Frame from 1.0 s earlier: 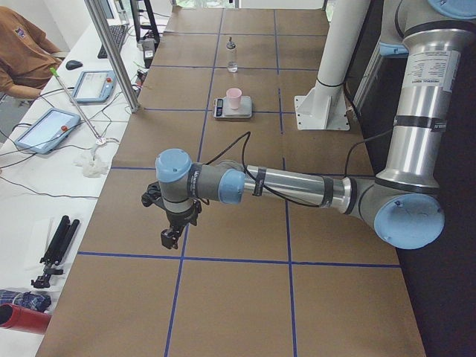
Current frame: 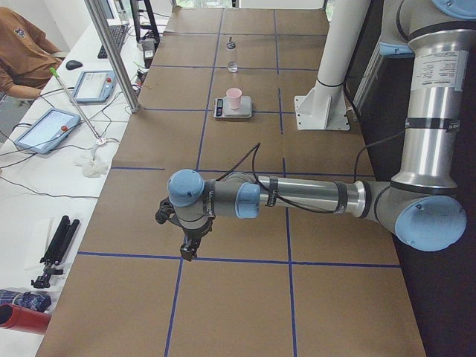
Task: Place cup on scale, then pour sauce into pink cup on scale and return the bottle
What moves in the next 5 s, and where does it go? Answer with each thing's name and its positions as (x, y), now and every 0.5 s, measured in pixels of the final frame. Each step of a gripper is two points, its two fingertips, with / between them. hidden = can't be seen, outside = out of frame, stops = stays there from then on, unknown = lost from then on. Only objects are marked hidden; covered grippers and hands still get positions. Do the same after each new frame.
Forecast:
robot's left gripper: (195, 255)/(209, 231) (192, 263)/(207, 239) (191, 267)/(206, 242) (192, 268)/(206, 243) (192, 268)/(206, 243) (194, 268)/(202, 241) stops

